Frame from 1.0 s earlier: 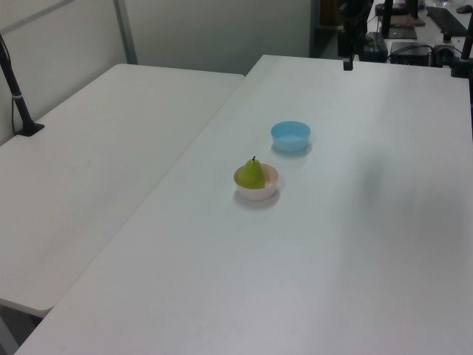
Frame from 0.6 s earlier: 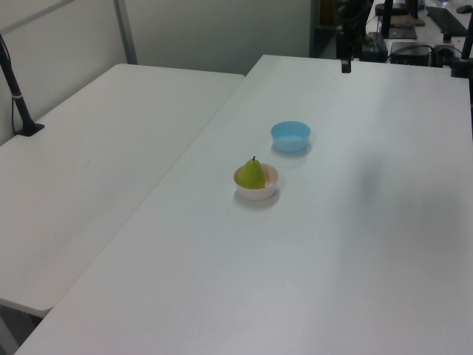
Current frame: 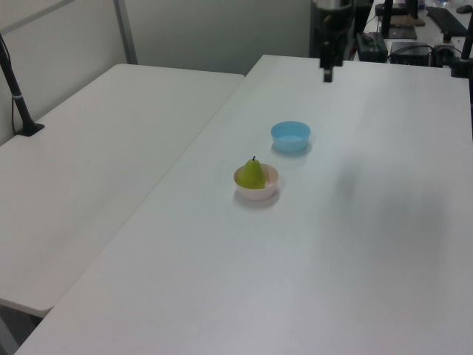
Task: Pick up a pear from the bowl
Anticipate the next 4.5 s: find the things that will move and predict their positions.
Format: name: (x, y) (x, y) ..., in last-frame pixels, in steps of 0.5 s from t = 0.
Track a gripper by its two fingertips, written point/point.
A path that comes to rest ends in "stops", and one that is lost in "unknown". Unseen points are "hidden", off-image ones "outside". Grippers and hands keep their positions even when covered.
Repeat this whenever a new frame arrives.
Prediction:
green pear: (251, 176) (251, 176) (251, 176) (253, 177) (253, 178) (273, 135) (332, 109) (338, 140) (339, 152) (338, 155)
gripper: (336, 69)/(326, 84) (271, 118)/(262, 133) (250, 158)/(243, 176) (251, 169)/(246, 187) (250, 173)/(247, 189) (267, 134)/(265, 148) (328, 108)/(332, 119) (332, 140)/(338, 153) (327, 145)/(333, 162) (323, 121)/(325, 138)

